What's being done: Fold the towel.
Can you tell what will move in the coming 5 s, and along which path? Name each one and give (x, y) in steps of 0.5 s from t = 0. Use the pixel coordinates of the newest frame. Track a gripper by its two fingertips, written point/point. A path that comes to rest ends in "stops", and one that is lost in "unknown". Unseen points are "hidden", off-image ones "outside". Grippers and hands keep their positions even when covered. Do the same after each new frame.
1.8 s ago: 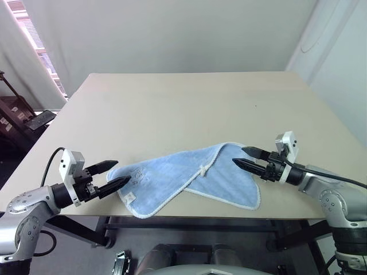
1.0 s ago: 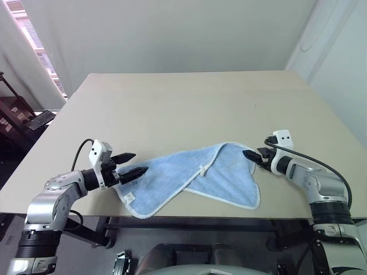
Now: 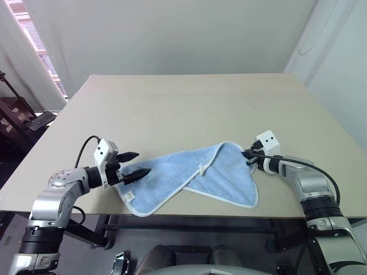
light blue towel: (187, 176) (189, 172) (193, 147) (194, 135) (194, 129) (194, 127) (195, 128) (195, 129) (196, 130) (194, 132) (194, 133)
left gripper: (139, 154)/(151, 169) (139, 162)/(149, 182) (143, 178)/(153, 199) (154, 172)/(164, 192) (165, 170)/(175, 191) (172, 177)/(181, 198) (172, 180)/(179, 194) (170, 180)/(172, 183) (164, 175)/(166, 179) (164, 178)/(167, 187) (168, 178)/(171, 187)
right gripper: (242, 152)/(244, 151) (241, 134)/(243, 133) (244, 90)/(246, 88) (240, 70)/(241, 69) (235, 61)/(237, 60) (235, 58)/(236, 57) (235, 60)/(237, 59) (237, 65)/(238, 64) (237, 70)/(239, 69) (235, 74)/(237, 73) (234, 76)/(236, 74)

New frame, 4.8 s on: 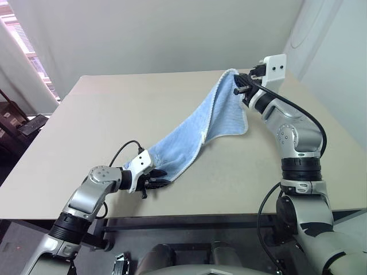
light blue towel: (194, 133) (194, 134) (195, 134) (196, 131) (194, 128) (191, 124) (189, 124) (187, 142) (186, 161) (185, 170) (187, 166)
left gripper: (167, 173)/(171, 182) (168, 179)/(171, 188) (165, 178)/(167, 184) (151, 157)/(153, 159) (140, 140)/(141, 141) (129, 122)/(130, 124) (116, 107)/(117, 108) (110, 133)/(111, 135) (104, 160)/(104, 162) (106, 166)/(106, 168) (113, 154)/(114, 155)
right gripper: (234, 76)/(236, 74) (235, 77)/(236, 76) (236, 78)/(238, 77) (241, 78)/(243, 77) (245, 85)/(247, 84) (248, 92)/(251, 90) (252, 100)/(255, 97) (258, 133)/(261, 130) (264, 165)/(267, 162) (266, 174)/(270, 171) (259, 165)/(262, 163)

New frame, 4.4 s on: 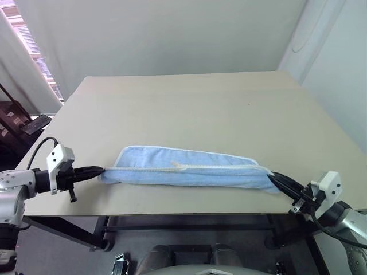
light blue towel: (185, 170) (186, 167) (188, 164) (189, 163) (188, 163) (188, 163) (188, 163) (188, 163) (188, 163) (189, 163) (196, 164)
left gripper: (104, 169)/(105, 171) (112, 156)/(112, 158) (119, 143)/(120, 145) (126, 140)/(127, 142) (121, 137)/(132, 148) (123, 125)/(136, 139) (145, 151)/(153, 169) (154, 153)/(162, 171) stops
right gripper: (268, 175)/(271, 172) (260, 167)/(264, 164) (253, 159)/(256, 156) (250, 154)/(253, 151) (245, 153)/(258, 148) (254, 150)/(259, 151) (258, 172)/(263, 184) (250, 177)/(256, 191) (250, 174)/(256, 187) (256, 175)/(259, 179) (275, 175)/(278, 179)

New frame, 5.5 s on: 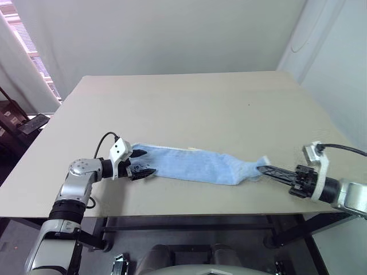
light blue towel: (192, 164) (186, 163) (190, 164) (192, 165) (187, 163) (180, 162) (179, 160) (172, 161) stops
left gripper: (147, 152)/(156, 170) (146, 154)/(155, 171) (146, 154)/(155, 172) (147, 155)/(156, 173) (150, 156)/(158, 173) (150, 155)/(159, 173) (149, 158)/(158, 175) (149, 156)/(158, 173) (150, 156)/(158, 173) (150, 155)/(159, 172) (154, 150)/(163, 166)
right gripper: (257, 167)/(259, 170) (226, 151)/(228, 153) (253, 150)/(255, 152) (262, 164)/(264, 167) (243, 149)/(246, 151) (208, 159)/(211, 158) (205, 147)/(207, 145) (186, 164)/(188, 162) (183, 171)/(184, 165) (180, 168)/(180, 151) (189, 155)/(194, 140)

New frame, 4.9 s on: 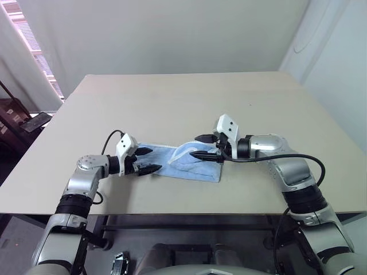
left gripper: (153, 150)/(162, 166) (159, 148)/(168, 163) (156, 151)/(166, 166) (155, 152)/(165, 168) (154, 150)/(164, 166) (155, 122)/(162, 135) (171, 145)/(174, 151) (176, 159)/(176, 160) (149, 161)/(149, 162) (123, 163)/(122, 165) (115, 167)/(109, 181)
right gripper: (189, 154)/(194, 139) (189, 159)/(194, 147) (181, 151)/(184, 146) (176, 143)/(178, 139) (166, 143)/(173, 132) (195, 140)/(200, 135) (195, 151)/(198, 148) (192, 158)/(194, 156) (183, 156)/(185, 155) (174, 155)/(176, 153) (171, 154)/(173, 152)

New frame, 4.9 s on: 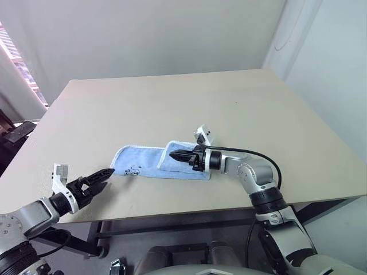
light blue towel: (163, 161) (164, 161) (166, 161) (167, 159) (175, 159) (185, 160) (193, 161) stops
left gripper: (114, 169)/(108, 183) (120, 158)/(114, 174) (126, 160)/(122, 169) (125, 152)/(124, 155) (150, 155)/(150, 157) (183, 161)/(183, 163) (204, 161)/(209, 170) (188, 126)/(194, 136) (174, 119)/(179, 127) (175, 125)/(181, 133) (176, 131)/(182, 140)
right gripper: (169, 154)/(171, 152) (176, 152)/(178, 150) (180, 151)/(181, 150) (190, 146)/(191, 144) (203, 146)/(205, 144) (217, 147)/(219, 145) (228, 145)/(231, 144) (218, 132)/(220, 131) (204, 131)/(207, 128) (198, 137)/(204, 133) (192, 143)/(201, 137)

